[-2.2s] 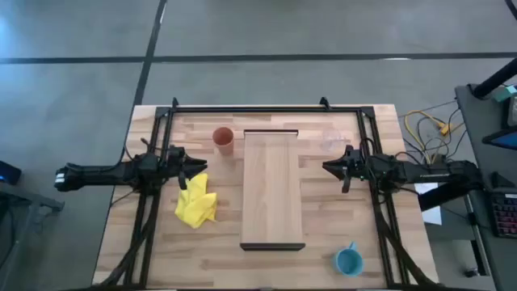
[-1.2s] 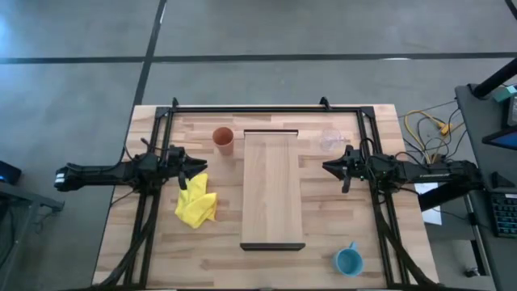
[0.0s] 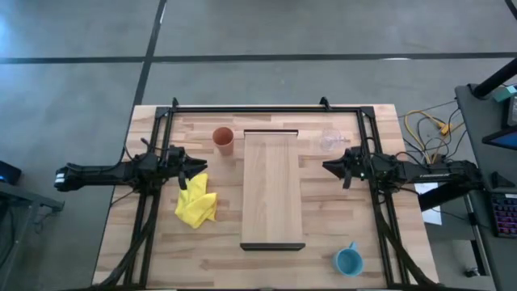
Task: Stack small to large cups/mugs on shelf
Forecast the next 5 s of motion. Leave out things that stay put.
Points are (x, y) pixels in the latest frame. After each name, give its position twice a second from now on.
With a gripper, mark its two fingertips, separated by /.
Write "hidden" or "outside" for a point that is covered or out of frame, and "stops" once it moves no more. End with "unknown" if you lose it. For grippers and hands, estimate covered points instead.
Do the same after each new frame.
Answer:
robot's left gripper: (207, 162)/(207, 166) (205, 157)/(204, 160) (188, 137)/(187, 142) (176, 129)/(176, 135) (178, 131)/(178, 136) (178, 130)/(178, 136) (178, 130)/(178, 136) (178, 131)/(178, 136) (178, 130)/(178, 136) (180, 131)/(180, 137) (176, 125)/(176, 131)
robot's right gripper: (322, 164)/(322, 163) (328, 151)/(327, 151) (354, 126)/(353, 125) (370, 106)/(369, 104) (377, 90)/(376, 88) (385, 73)/(383, 71) (379, 78)/(377, 77) (380, 81)/(372, 78) (382, 78)/(372, 74) (364, 96)/(356, 92) (363, 100)/(364, 95)

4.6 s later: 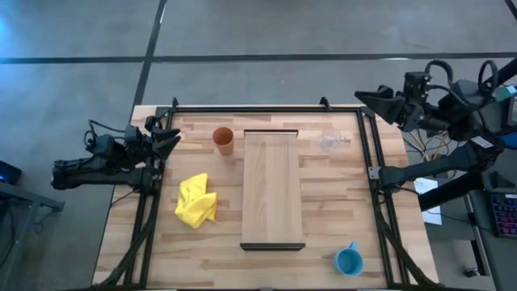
robot's left gripper: (180, 130)/(180, 136) (180, 127)/(180, 132) (176, 118)/(177, 124) (182, 122)/(182, 129) (184, 125)/(184, 132) (186, 126)/(186, 133) stops
robot's right gripper: (362, 98)/(355, 93) (360, 103)/(365, 98) (343, 123)/(352, 114) (333, 127)/(343, 118) (333, 127)/(344, 120) (333, 134)/(343, 128) (326, 142)/(333, 133) (331, 146)/(337, 137) (327, 147)/(331, 138) (329, 148)/(334, 140) (328, 146)/(330, 142)

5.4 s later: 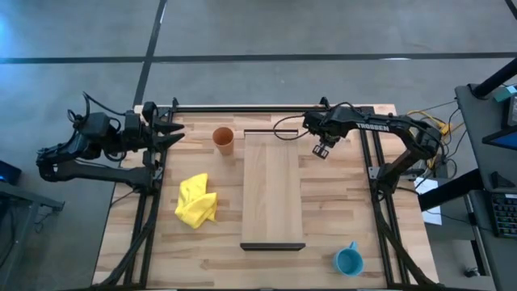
clear glass cup: (331, 141) (330, 132) (329, 123) (320, 118) (306, 123) (290, 136) (282, 142) (279, 148) stops
robot's right gripper: (328, 140)/(328, 140) (325, 127)/(325, 127) (327, 121)/(327, 121) (321, 114)/(321, 114) (307, 130)/(307, 130) (295, 139)/(295, 139) (283, 147)/(283, 147) (284, 152)/(284, 152) (282, 149)/(282, 149) stops

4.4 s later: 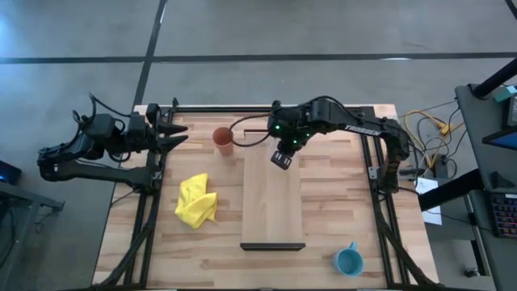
robot's left gripper: (192, 129)/(192, 136) (192, 129)/(192, 136) (193, 129)/(193, 136) (193, 130)/(193, 136) (193, 130)/(193, 136) (193, 130)/(193, 136) (193, 130)/(194, 136) (193, 130)/(194, 136) (194, 130)/(194, 137) (194, 130)/(194, 137) (204, 137)/(204, 143)

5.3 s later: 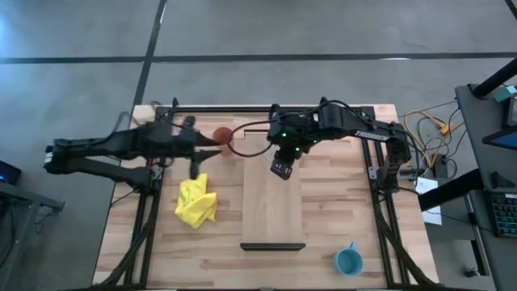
blue mug: (348, 260) (348, 260) (348, 260) (348, 260) (348, 260) (348, 260) (348, 260) (347, 259) (346, 258) (343, 252) (334, 235)
robot's right gripper: (274, 162)/(275, 159) (289, 184)/(290, 181) (303, 211)/(304, 208) (336, 241)/(339, 238) (351, 250)/(352, 246) (352, 251)/(352, 247) (349, 251)/(349, 247) (345, 253)/(345, 249) (345, 250)/(345, 249) (347, 247)/(347, 246) (345, 223)/(345, 223)

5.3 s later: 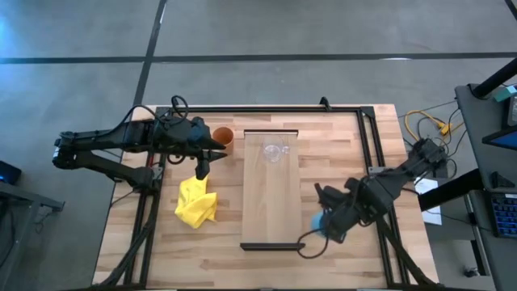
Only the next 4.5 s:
blue mug: (326, 222) (309, 205) (292, 188) (278, 187) (274, 184) (273, 182) stops
robot's left gripper: (225, 146)/(226, 152) (225, 146)/(226, 152) (225, 146)/(226, 152) (228, 148)/(229, 153) (239, 159)/(239, 165) (256, 168)/(257, 173) (261, 174)/(262, 179) stops
robot's right gripper: (334, 214)/(335, 214) (317, 189)/(317, 188) (301, 177)/(301, 177) (286, 176)/(286, 176) (279, 171)/(279, 171) stops

